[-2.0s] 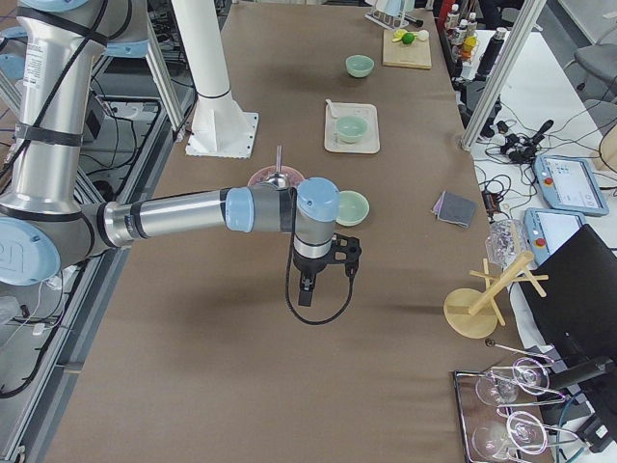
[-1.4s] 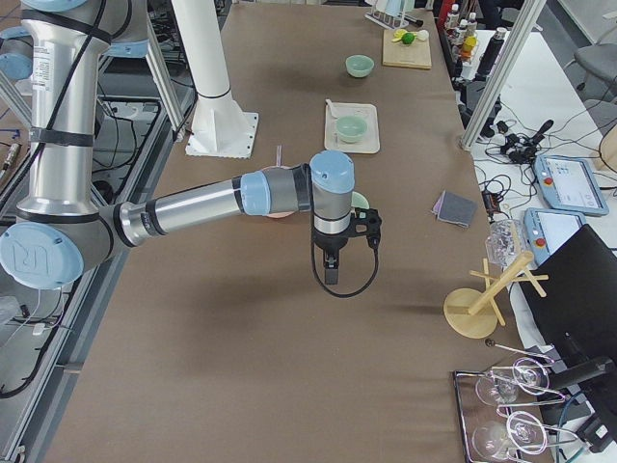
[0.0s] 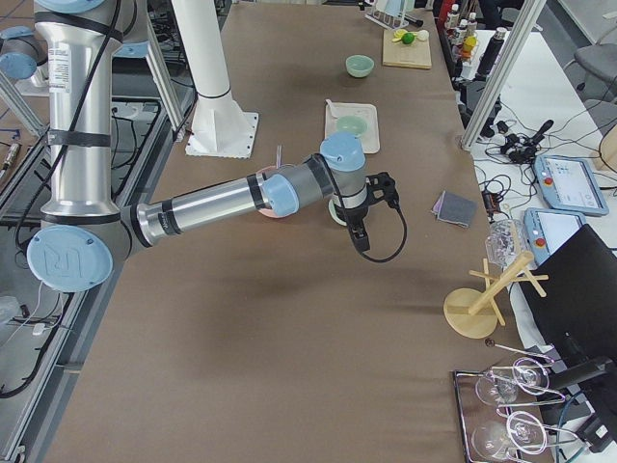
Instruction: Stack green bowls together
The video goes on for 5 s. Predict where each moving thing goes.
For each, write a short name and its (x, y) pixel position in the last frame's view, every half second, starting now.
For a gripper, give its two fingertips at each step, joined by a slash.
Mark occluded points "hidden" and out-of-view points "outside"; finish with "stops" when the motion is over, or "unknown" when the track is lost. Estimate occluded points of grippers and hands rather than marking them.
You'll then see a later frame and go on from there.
robot's left gripper: outside/(359, 6) (363, 20)/(357, 28) (359, 37)/(356, 45) (358, 45)/(355, 54) (358, 54)/(356, 61) (357, 57)/(356, 61) (357, 57)/(356, 60) (357, 57)/(356, 59) (358, 57)/(357, 58) (358, 57)/(358, 57) (360, 50)/(360, 51)
robot's right gripper: (351, 224)/(362, 252) (352, 207)/(358, 233) (350, 206)/(352, 230) stops

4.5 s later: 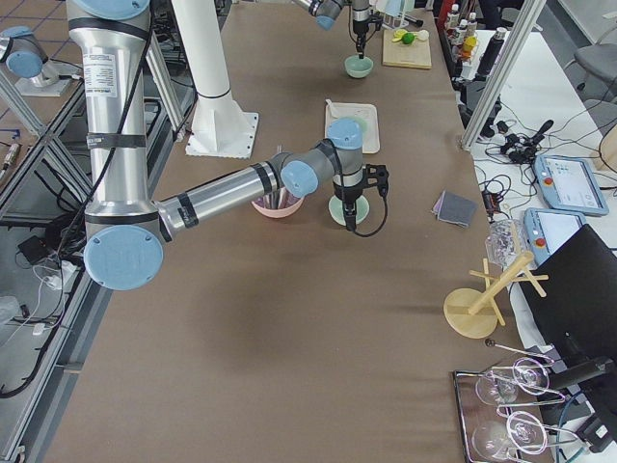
light green bowl: (359, 67) (357, 74) (355, 82) (353, 89) (349, 104) (349, 111) (349, 115) (350, 119) (351, 122) stops
robot's left gripper: (358, 57)/(358, 57) (360, 51)/(360, 51) (358, 56)/(358, 56) (349, 80)/(349, 80) (344, 97)/(344, 98) (344, 104)/(344, 104) (344, 106)/(345, 107) (345, 108)/(346, 108) (347, 110)/(347, 110) stops

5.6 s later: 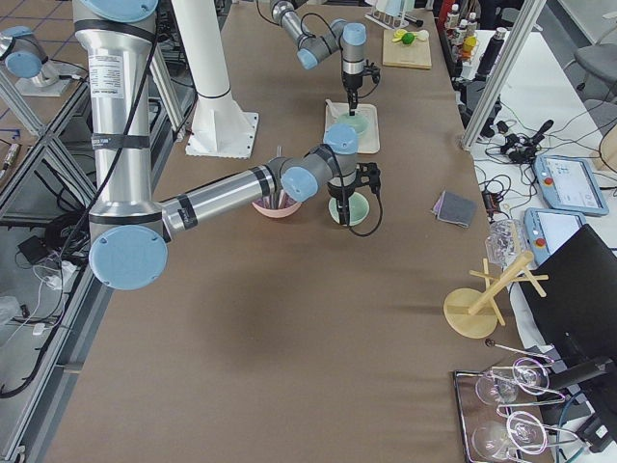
robot's left gripper: (348, 113)/(349, 115) (350, 103)/(352, 113) (357, 73)/(356, 84) (373, 27)/(368, 37) (359, 9)/(354, 21) stops
robot's right gripper: (339, 199)/(343, 223) (339, 199)/(343, 223) (348, 199)/(353, 222) (356, 196)/(361, 218) (361, 208)/(363, 230) (353, 210)/(352, 229) (346, 213)/(345, 226) (344, 218)/(343, 225) stops

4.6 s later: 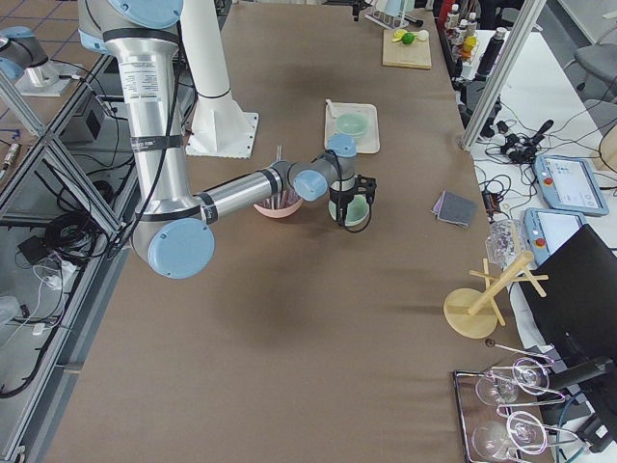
light green bowl: (349, 208) (347, 206) (344, 202) (348, 165) (351, 128) (356, 108) (358, 107) (355, 112) (352, 116) stops
robot's right gripper: (342, 221)/(341, 225) (342, 221)/(342, 224) (343, 214)/(343, 215) (355, 179)/(355, 180) (355, 135)/(355, 136) (352, 115)/(352, 116) (354, 116)/(354, 117) (351, 123)/(350, 124) (349, 125)/(349, 126) stops

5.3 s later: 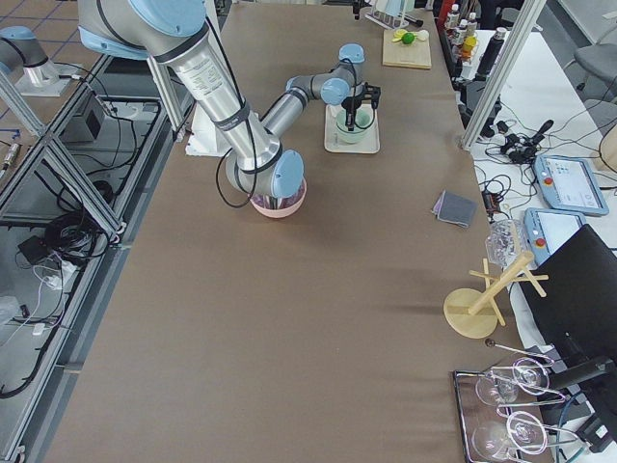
robot's left gripper: (358, 5)/(353, 17) (358, 5)/(353, 17) (358, 6)/(353, 18) (358, 6)/(353, 18) (357, 6)/(353, 18) (351, 6)/(348, 17) outside/(344, 4) outside outside outside outside
robot's right gripper: (350, 129)/(350, 130) (349, 131)/(349, 132) (348, 133)/(348, 134) (349, 130)/(348, 133) (353, 114)/(350, 130) (370, 122)/(366, 141) (383, 156)/(382, 176) (363, 211)/(365, 235) (336, 265)/(337, 295) (327, 278)/(328, 310) (327, 279)/(328, 310)

